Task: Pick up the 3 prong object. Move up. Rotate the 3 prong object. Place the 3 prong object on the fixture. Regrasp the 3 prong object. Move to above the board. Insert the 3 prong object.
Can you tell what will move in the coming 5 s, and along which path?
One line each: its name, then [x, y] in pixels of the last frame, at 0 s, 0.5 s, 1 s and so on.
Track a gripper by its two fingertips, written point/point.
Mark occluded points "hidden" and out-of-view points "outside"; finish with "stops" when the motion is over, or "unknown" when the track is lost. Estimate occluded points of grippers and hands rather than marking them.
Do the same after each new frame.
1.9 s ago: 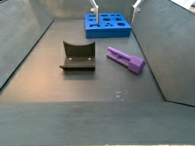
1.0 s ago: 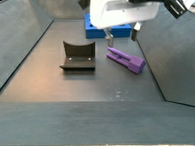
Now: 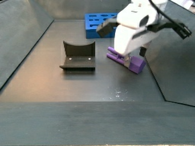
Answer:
purple three-prong object: [127, 60] [127, 60] [127, 60] [127, 59] [128, 59] [129, 54] [127, 46] [121, 40] [122, 38] [125, 37] [129, 37]
gripper: [128, 65]/[141, 57] [130, 71]/[141, 62] [130, 73]/[141, 63] [133, 69]/[138, 65] [133, 69]/[138, 65] [135, 63]/[140, 59] [133, 57]/[139, 53] [123, 50]/[130, 46] [122, 50]/[132, 48] [121, 49]/[133, 49] [121, 48]/[133, 50]

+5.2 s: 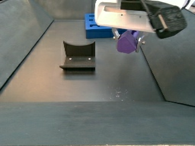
purple three-prong object: [130, 37] [134, 37] [138, 37] [142, 39] [144, 42] [145, 45] [142, 48] [139, 50] [135, 54] [132, 62] [130, 71]
gripper: [121, 48]/[133, 50] [122, 47]/[132, 51] [124, 46]/[130, 52] [125, 46]/[129, 52] [127, 46]/[127, 52] [129, 46]/[125, 52] [131, 47]/[123, 51] [132, 48]/[122, 50] [132, 49]/[121, 49] [130, 59]/[120, 60] [128, 67]/[119, 68]

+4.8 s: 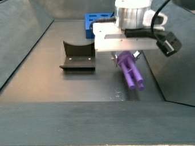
purple three-prong object: [130, 69] [130, 74] [130, 77] stops
gripper: [129, 65]/[119, 65] [133, 68]/[112, 69] [136, 57]/[113, 58] [139, 45]/[115, 47] [137, 46]/[117, 53] [133, 45]/[120, 55] [129, 44]/[124, 56] [126, 44]/[129, 57] [122, 44]/[134, 56] [118, 45]/[137, 55] [116, 46]/[139, 53]

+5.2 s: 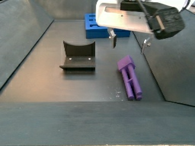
purple three-prong object: [130, 77] [130, 77] [130, 77] [130, 77] [129, 76] [128, 71] [131, 61] [134, 48] [125, 36] [117, 25] [107, 15]
gripper: [115, 47]/[140, 52] [114, 49]/[140, 50] [115, 53]/[139, 52] [114, 63]/[137, 62] [112, 69]/[134, 69] [118, 65]/[129, 65] [120, 55]/[131, 55] [121, 42]/[133, 42] [125, 26]/[138, 26] [111, 16]/[123, 17] [98, 12]/[110, 14]

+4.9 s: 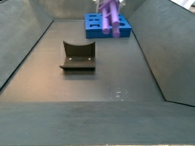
purple three-prong object: [110, 15] [96, 14] [86, 16] [82, 18] [82, 19] [82, 23] [82, 35] [81, 45] stops
gripper: [101, 12]/[112, 14] [89, 12]/[100, 13] [80, 11]/[91, 13] [73, 10]/[85, 11] [74, 9]/[85, 9] [75, 8]/[86, 8] [76, 22]/[86, 22] [76, 32]/[86, 31] [76, 32]/[86, 31] [68, 23]/[91, 23] [65, 5]/[90, 5]

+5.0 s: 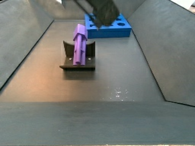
gripper: [65, 5]/[90, 5] outside outside outside outside outside outside outside [65, 11]/[90, 9] [67, 28]/[90, 27] [70, 41]/[90, 40]

